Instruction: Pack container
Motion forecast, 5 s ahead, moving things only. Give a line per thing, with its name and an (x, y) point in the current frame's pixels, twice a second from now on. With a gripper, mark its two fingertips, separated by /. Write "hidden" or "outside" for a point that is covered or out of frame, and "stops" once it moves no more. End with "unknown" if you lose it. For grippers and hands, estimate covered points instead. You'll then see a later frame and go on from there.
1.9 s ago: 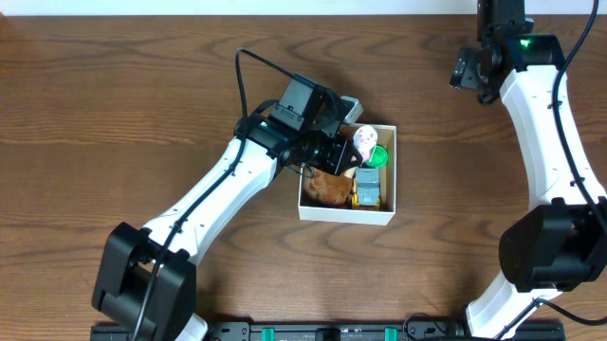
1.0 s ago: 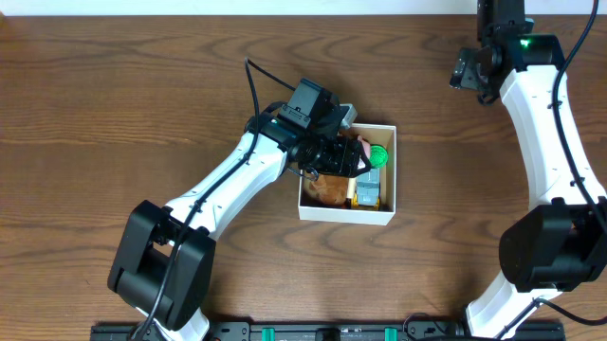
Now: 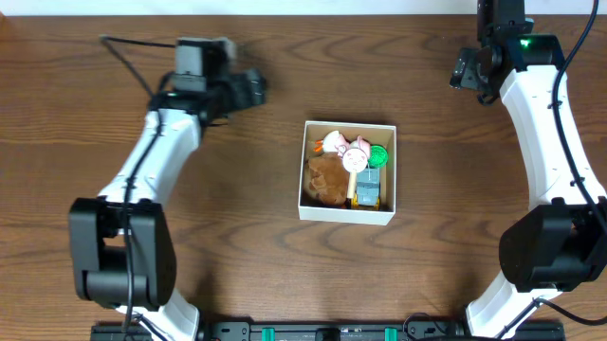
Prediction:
robot's left gripper: (233, 93)/(269, 85) (149, 96)/(187, 77) (144, 98)/(182, 78) stops
robot's right gripper: (471, 74)/(522, 86) (471, 74)/(522, 86) (471, 74)/(522, 86) (471, 74)/(522, 86) (471, 74)/(522, 86) (471, 75)/(522, 86) (474, 24)/(533, 41) (497, 87)/(559, 106) (481, 148)/(533, 162) (454, 172)/(505, 174) (443, 184)/(493, 181)

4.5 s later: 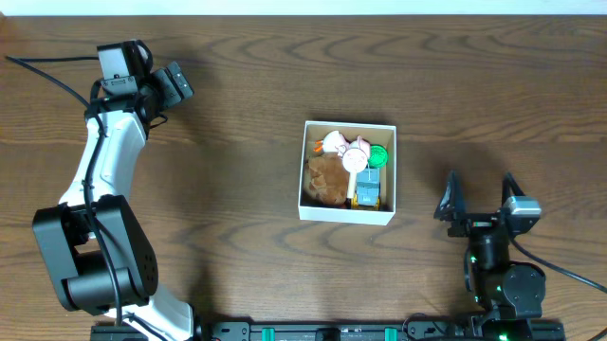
robot's left gripper: (144, 98)/(182, 78) (144, 98)/(182, 78) (144, 98)/(182, 78) (144, 98)/(182, 78) (144, 98)/(182, 78) (144, 98)/(182, 78) (141, 102)/(180, 82) (113, 95)/(167, 88) (80, 161)/(151, 154) (99, 166)/(165, 161) (118, 173)/(177, 167)
robot's right gripper: (454, 172)/(505, 174) (443, 184)/(493, 181) (436, 192)/(485, 190) stops

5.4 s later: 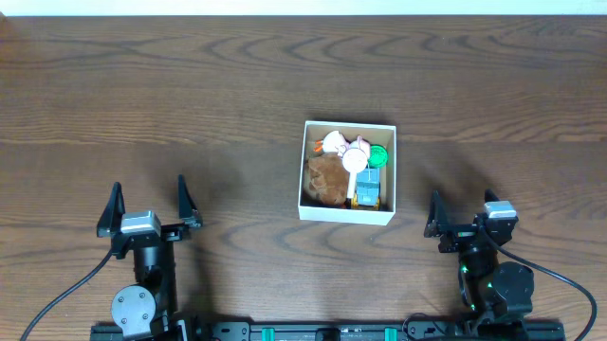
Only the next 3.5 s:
robot's left gripper: (120, 182)/(179, 176) (141, 186)/(196, 184) (152, 198)/(203, 195) stops

